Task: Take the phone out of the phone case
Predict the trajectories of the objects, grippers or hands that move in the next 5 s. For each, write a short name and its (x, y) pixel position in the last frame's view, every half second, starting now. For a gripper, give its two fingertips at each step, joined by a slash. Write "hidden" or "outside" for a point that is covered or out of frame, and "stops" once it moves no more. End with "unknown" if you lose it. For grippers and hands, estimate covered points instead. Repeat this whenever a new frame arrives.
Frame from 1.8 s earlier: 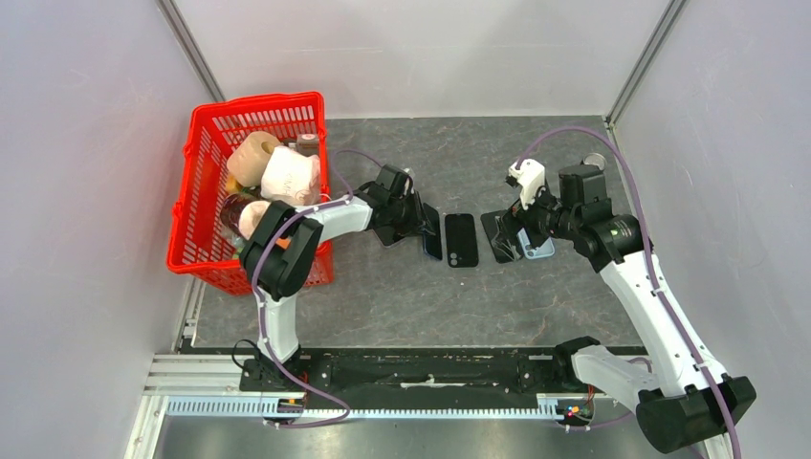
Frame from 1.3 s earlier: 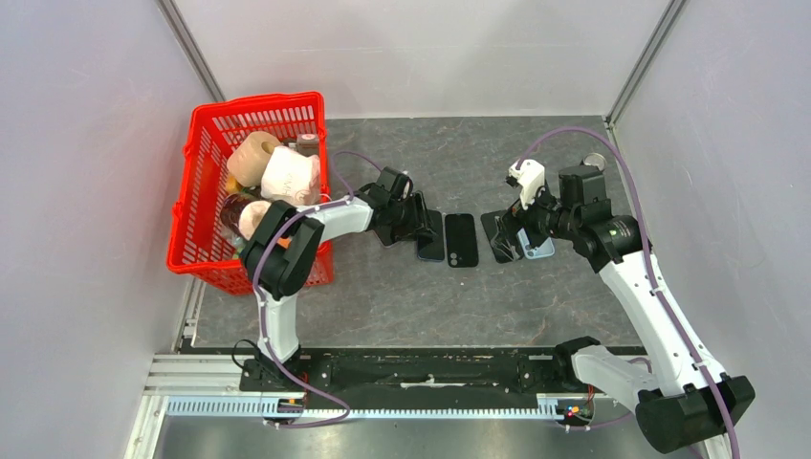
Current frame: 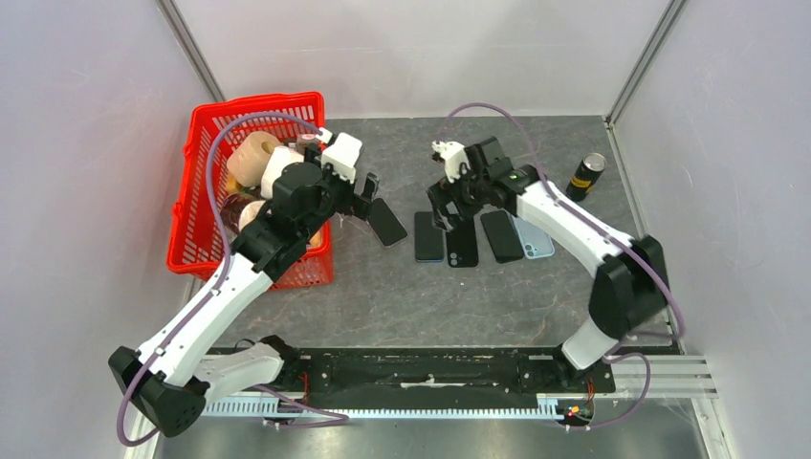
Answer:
black phone in lilac case: (385, 222) (385, 222) (385, 222) (384, 222) (383, 223) (385, 226) (389, 229) (396, 215) (416, 206) (430, 200) (433, 199)
robot's left gripper: (339, 167)/(376, 185) (324, 175)/(360, 195) (320, 174)/(357, 193) (320, 175)/(357, 195) (319, 175)/(356, 195) (318, 177)/(355, 196) (317, 177)/(354, 196) (312, 168)/(351, 186) (311, 150)/(351, 164) (369, 170)/(398, 179) (404, 177)/(421, 182)
robot's right gripper: (436, 224)/(460, 205) (387, 226)/(410, 207) (378, 231)/(400, 212) (373, 234)/(395, 216) (373, 236)/(396, 217) (378, 232)/(395, 218) (385, 238)/(403, 221) (390, 226)/(409, 209) (407, 219)/(426, 200) (428, 205)/(446, 179) (428, 214)/(445, 188)

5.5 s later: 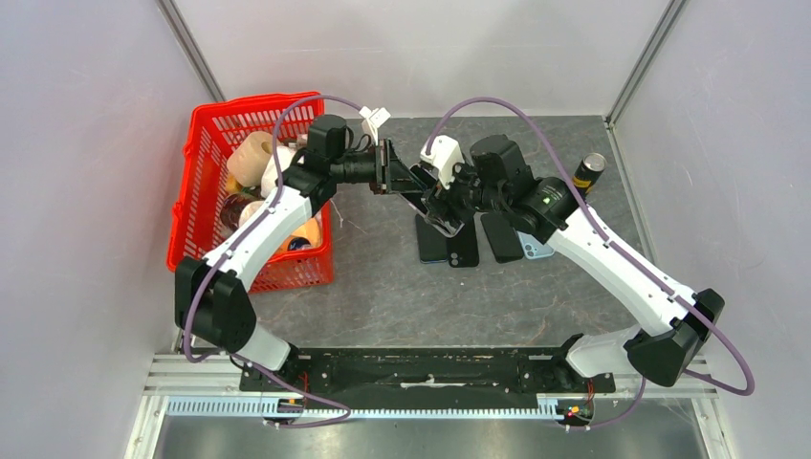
black phone in lilac case: (432, 202) (425, 209) (420, 220) (419, 226) (420, 220) (422, 215) (428, 218) (433, 225) (435, 231) (439, 237) (443, 239)
robot's left gripper: (423, 189)/(426, 188) (424, 196)/(425, 196) (408, 202)/(408, 203) (409, 214)/(409, 216) (404, 205)/(405, 207) (414, 203)/(414, 205) (415, 189)/(417, 213) (424, 184)/(426, 199) (433, 199)/(433, 200) (435, 206)/(435, 206) (437, 211)/(437, 211)
robot's right gripper: (429, 215)/(445, 188) (435, 203)/(456, 174) (451, 221)/(465, 191) (445, 236)/(451, 209) (460, 251)/(462, 219) (434, 238)/(434, 220) (439, 239)/(439, 237) (447, 241)/(447, 239) (447, 245)/(447, 243) (454, 249)/(454, 246) (462, 250)/(463, 246)

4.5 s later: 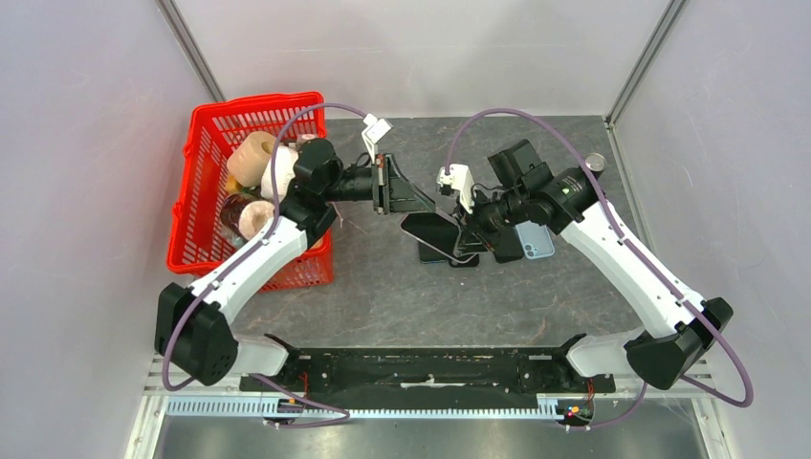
black phone in lilac case: (440, 237) (444, 240) (447, 236) (445, 225) (445, 222) (446, 225) (440, 231) (440, 234) (440, 239) (440, 249) (441, 254)
robot's left gripper: (436, 206)/(436, 206) (437, 211)/(438, 211) (439, 212)/(440, 210) (438, 206)/(439, 203) (420, 173)/(425, 168) (377, 182)/(384, 214) (410, 224)/(407, 255) (416, 236)/(415, 244) (414, 251)/(413, 254) (414, 262)/(413, 264) (412, 266)/(411, 269)
robot's right gripper: (455, 248)/(456, 246) (462, 250)/(463, 246) (467, 246)/(468, 242) (469, 239)/(470, 235) (463, 235)/(464, 231) (466, 243)/(466, 240) (456, 250)/(456, 247) (456, 251)/(456, 248) (456, 256)/(456, 253) (456, 267)/(456, 264) (458, 272)/(457, 269)

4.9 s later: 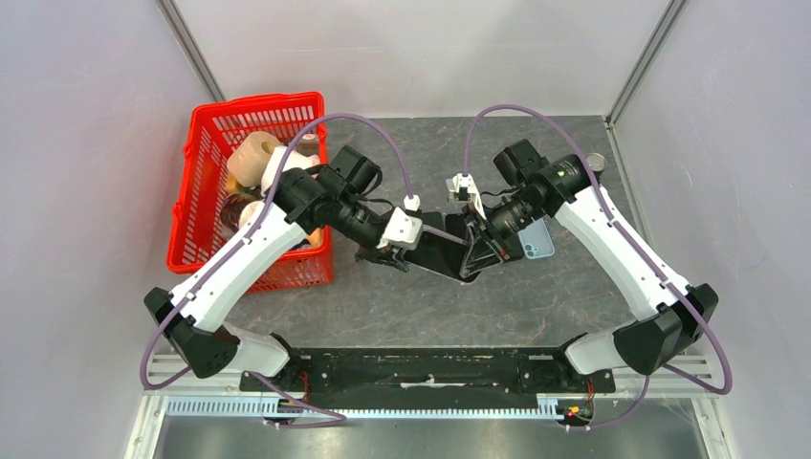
black phone in lilac case: (441, 254) (443, 256) (444, 258) (446, 260) (455, 262) (464, 264) (469, 265) (470, 266) (456, 249) (449, 238) (449, 236)
robot's left gripper: (412, 267)/(411, 269) (410, 264)/(409, 266) (409, 261)/(408, 264) (411, 258)/(409, 261) (422, 259)/(421, 262) (437, 257)/(436, 260) (442, 262)/(441, 264) (444, 266)/(443, 267) (434, 257)/(434, 258) (397, 242)/(395, 257) (406, 212)/(408, 227)
robot's right gripper: (458, 271)/(457, 269) (459, 274)/(458, 272) (461, 279)/(460, 277) (461, 284)/(460, 282) (465, 288)/(464, 286) (471, 292)/(471, 289) (476, 293)/(476, 291) (478, 293)/(478, 291) (464, 276)/(465, 273) (450, 262)/(450, 259) (448, 263)/(448, 260)

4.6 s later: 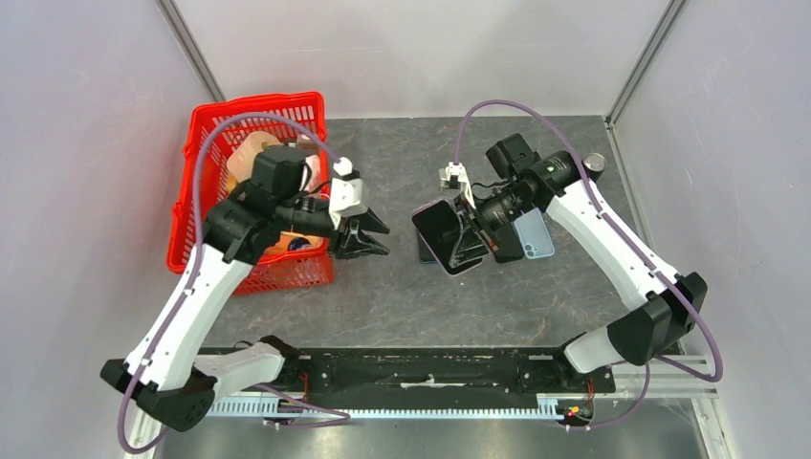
robot's left gripper: (391, 232)/(390, 250) (410, 210)/(413, 222) (411, 210)/(414, 221) (411, 212)/(415, 222) (410, 216)/(412, 227) (410, 217)/(413, 227) (411, 216)/(414, 226) (414, 214)/(417, 224) (414, 212)/(417, 222) (420, 210)/(423, 220) (433, 211)/(436, 222)

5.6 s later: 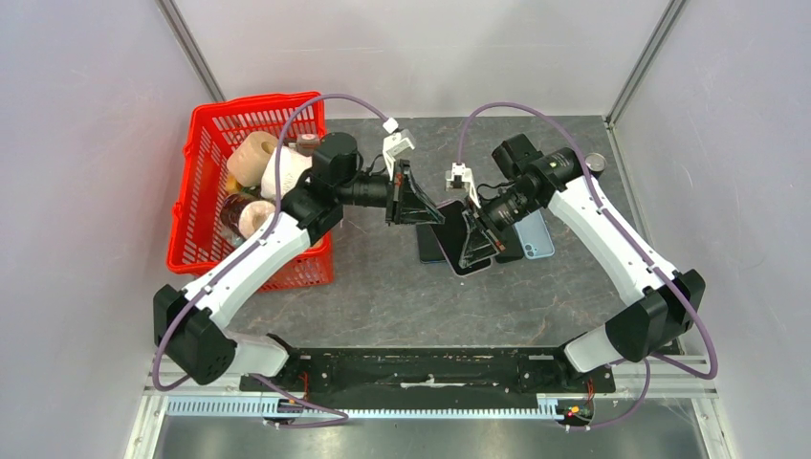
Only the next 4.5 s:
black phone in lilac case: (461, 237) (449, 239) (437, 241) (432, 242) (430, 244) (427, 246) stops
robot's left gripper: (445, 218)/(445, 218) (440, 234)/(440, 234) (424, 242)/(424, 242) (429, 249)/(429, 249) (427, 249)/(427, 249) (424, 251)/(424, 251) (423, 251)/(423, 251) stops
robot's right gripper: (458, 263)/(458, 260) (445, 246)/(447, 235) (437, 226)/(439, 215) (427, 238)/(431, 227) (426, 238)/(429, 231) (424, 239)/(426, 235) (425, 236)/(427, 233) (424, 236)/(427, 231) (419, 241)/(423, 235) (420, 237)/(420, 237)

